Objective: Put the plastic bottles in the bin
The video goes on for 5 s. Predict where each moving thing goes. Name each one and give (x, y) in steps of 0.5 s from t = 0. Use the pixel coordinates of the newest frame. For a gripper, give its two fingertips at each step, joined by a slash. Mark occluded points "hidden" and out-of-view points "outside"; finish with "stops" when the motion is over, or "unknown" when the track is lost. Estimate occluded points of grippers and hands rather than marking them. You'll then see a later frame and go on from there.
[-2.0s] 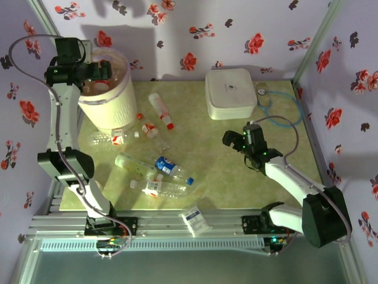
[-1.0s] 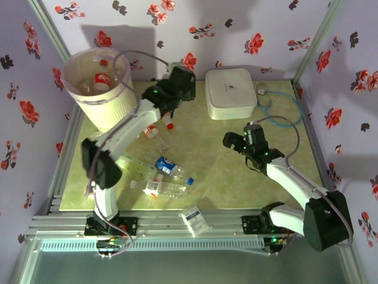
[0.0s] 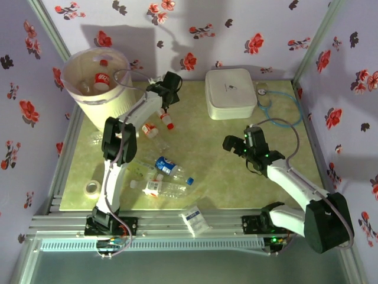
white bottle with red cap: (161, 110) (161, 110) (162, 111) (167, 88) (156, 60) (91, 53) (89, 70) hidden hidden hidden (100, 80)
Coca-Cola bottle: (102, 80) (102, 80) (102, 80) (102, 80) (102, 80) (102, 80) (103, 80) (108, 82) hidden (111, 79) (111, 79)
robot's left gripper: (153, 104)/(169, 97) (155, 114)/(167, 108) (157, 116)/(166, 113) (170, 100)/(179, 98) (160, 62)/(170, 61) (87, 59)/(96, 55) (94, 83)/(101, 81) (96, 86)/(107, 84) (98, 85)/(119, 82) (94, 72)/(118, 70) (97, 86)/(125, 84)
robot's right gripper: (228, 141)/(246, 148) (227, 142)/(245, 149) (227, 143)/(245, 149) (226, 143)/(243, 150) (226, 142)/(244, 149) (224, 142)/(242, 149) (225, 143)/(243, 150) (221, 143)/(239, 149) (220, 142)/(237, 148) (198, 144)/(214, 140) (182, 170)/(193, 161)

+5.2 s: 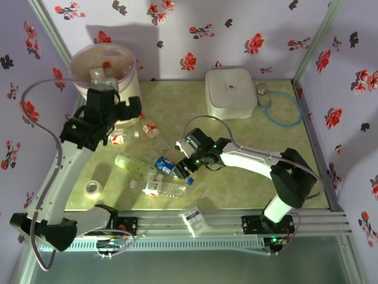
large clear bottle with white cap: (161, 189) (161, 189) (161, 189) (159, 191) (159, 186) (163, 170) (182, 136) (189, 124) (196, 113) (161, 87) (127, 61)
robot's left gripper: (109, 104)/(134, 100) (126, 131)/(146, 122) (126, 132)/(143, 120) (122, 132)/(139, 120) (121, 135)/(136, 123) (121, 135)/(136, 122) (124, 122)/(139, 108) (180, 124)/(194, 114) (197, 116)/(203, 111) (189, 101)/(197, 97) (115, 57)/(121, 51)
robot's right gripper: (178, 172)/(189, 163) (174, 173)/(186, 162) (173, 191)/(178, 172) (172, 202)/(175, 183) (170, 194)/(174, 179) (169, 184)/(173, 170) (193, 145)/(202, 137) (196, 133)/(206, 128) (199, 131)/(211, 127) (202, 133)/(224, 125) (209, 138)/(231, 132)

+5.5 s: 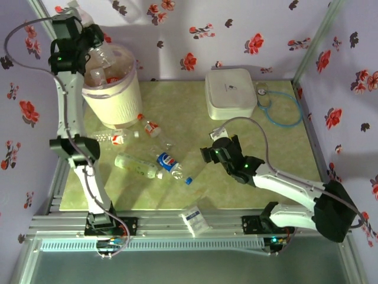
large clear bottle with white cap: (93, 35) (108, 63) (117, 69) (120, 69) (121, 70) stops
Pepsi bottle with blue label: (170, 164) (170, 164) (170, 164) (170, 164) (170, 164) (168, 161) (173, 146) (197, 112) (200, 104) (194, 104) (183, 96)
white plastic bin: (107, 86) (109, 86) (114, 86) stops
Coca-Cola bottle: (111, 79) (111, 79) hidden hidden hidden (119, 79) stops
robot's left gripper: (88, 36)/(96, 31) (114, 80)/(122, 79) (116, 80)/(128, 79) (116, 77)/(135, 75) (108, 71)/(129, 68) (110, 76)/(133, 74) (117, 91)/(138, 87) (150, 85)/(170, 84) (184, 104)/(200, 101) (190, 109)/(204, 105) (197, 110)/(204, 107)
robot's right gripper: (207, 146)/(228, 138) (204, 147)/(224, 139) (202, 148)/(222, 139) (193, 150)/(212, 141) (179, 175)/(193, 160) (179, 174)/(187, 165) (182, 159)/(189, 153) (204, 132)/(212, 130) (199, 126)/(206, 124) (195, 126)/(202, 124) (195, 130)/(206, 128)

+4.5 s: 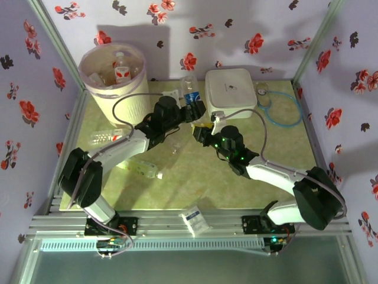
Pepsi bottle with blue label: (194, 104) (183, 96) (154, 72) (125, 49) (112, 50) (109, 66) (109, 71) (109, 73) (109, 75) (111, 77) (114, 77)
robot's left gripper: (190, 109)/(204, 105) (197, 110)/(204, 107) (194, 97)/(201, 95) (149, 55)/(157, 54) (98, 48)/(107, 45) (104, 71)/(113, 70) (103, 72)/(118, 70) (99, 67)/(120, 65) (104, 75)/(112, 74) (111, 81)/(116, 80) (111, 77)/(126, 74)
robot's right gripper: (196, 126)/(202, 124) (195, 130)/(205, 128) (201, 138)/(220, 135) (223, 135)/(243, 138) (221, 138)/(241, 141) (219, 140)/(239, 143) (217, 142)/(237, 144) (217, 141)/(237, 143) (216, 140)/(235, 143) (210, 139)/(230, 139) (177, 140)/(194, 132)

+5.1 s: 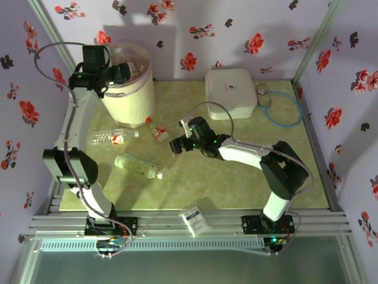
white bottle with red cap: hidden hidden (103, 82) (103, 82) (103, 82) (103, 82) (103, 82) (103, 82) hidden hidden (108, 89)
clear bottle with red cap: (163, 137) (162, 137) (175, 134) (204, 116) (207, 108) (208, 105) (186, 73) (107, 27) (124, 46) (136, 61) (139, 66)
robot's left gripper: (105, 74)/(124, 71) (102, 76)/(127, 73) (130, 112)/(151, 108) (180, 110)/(197, 106) (205, 120)/(217, 113) (210, 117)/(216, 112) (185, 85)/(192, 83) (105, 37)/(115, 35) (122, 63)/(131, 63) (133, 74)/(141, 73) (127, 60)/(141, 59)
robot's right gripper: (173, 142)/(190, 134) (168, 150)/(183, 142) (183, 143)/(194, 139) (209, 132)/(220, 130) (212, 128)/(222, 126) (211, 126)/(222, 125) (219, 122)/(240, 121) (220, 131)/(241, 130) (216, 132)/(236, 131) stops

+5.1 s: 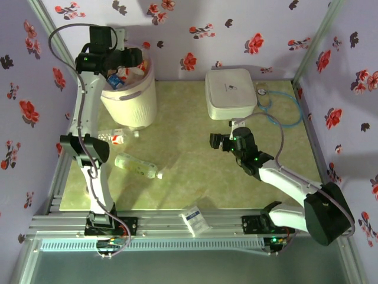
green-label bottle: (138, 166) (138, 166) (138, 166) (138, 166) (138, 166) (138, 166) (138, 164) (138, 162) (116, 134) (92, 87) (99, 52)
robot's left gripper: (129, 57)/(139, 56) (134, 64)/(138, 64) (129, 65)/(142, 62) (104, 67)/(127, 66) (116, 133)/(134, 123) (138, 177)/(149, 162) (136, 172)/(146, 157) (136, 166)/(141, 156) (124, 149)/(129, 141) (87, 88)/(94, 84) (97, 42)/(105, 40)
robot's right gripper: (215, 134)/(234, 133) (214, 135)/(233, 135) (212, 136)/(231, 136) (209, 136)/(227, 135) (204, 133)/(222, 132) (202, 130)/(220, 130) (202, 130)/(220, 130) (204, 131)/(222, 131) (204, 132)/(222, 131) (204, 132)/(223, 131) (213, 138)/(232, 137)

